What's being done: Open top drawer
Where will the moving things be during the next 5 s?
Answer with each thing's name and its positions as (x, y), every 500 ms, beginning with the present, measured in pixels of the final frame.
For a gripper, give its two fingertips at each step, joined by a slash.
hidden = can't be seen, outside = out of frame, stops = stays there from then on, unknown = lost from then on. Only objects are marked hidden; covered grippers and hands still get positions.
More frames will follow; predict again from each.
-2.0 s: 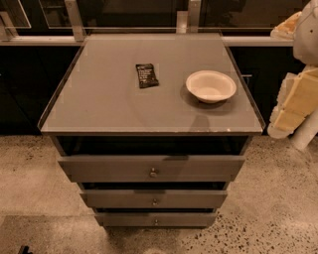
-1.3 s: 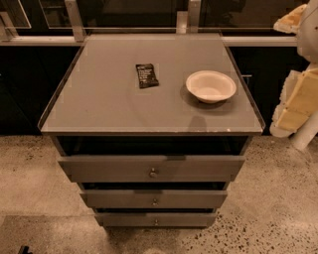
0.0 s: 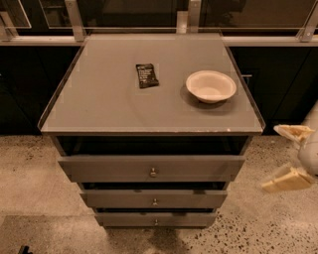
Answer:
robot gripper with yellow fingers: (275, 128)/(262, 187) (271, 144)/(264, 176) (267, 161)/(266, 166) (259, 171)/(258, 177) (247, 173)/(246, 178) (233, 164)/(232, 168) (222, 152)/(221, 156) (219, 149)/(217, 153) (216, 147)/(214, 151) (211, 144)/(209, 148) (209, 142)/(207, 146)

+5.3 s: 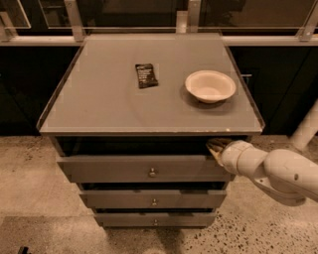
gray top drawer: (152, 148) (152, 148) (152, 149) (152, 152) (152, 155) (152, 157) (152, 162) (151, 167) (151, 168) (150, 176) (150, 184)
robot gripper with yellow fingers: (208, 141)/(206, 145) (204, 141)/(202, 145) (202, 141)/(200, 145) (201, 143)/(199, 147) (200, 146)/(199, 150) (201, 150)/(200, 154) (203, 153)/(202, 157) (202, 159)/(200, 162) (199, 161)/(197, 165) (199, 170)/(198, 174) (199, 179)/(197, 183)

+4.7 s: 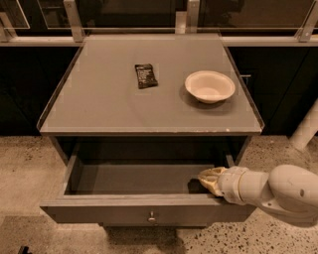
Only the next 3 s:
gray top drawer: (150, 179) (150, 186) stops
robot gripper with yellow fingers: (200, 174)/(198, 178) (198, 181)/(197, 185) (199, 179)/(198, 184) (202, 173)/(199, 178) (204, 167)/(201, 172) (212, 161)/(196, 180) (233, 146)/(184, 200)

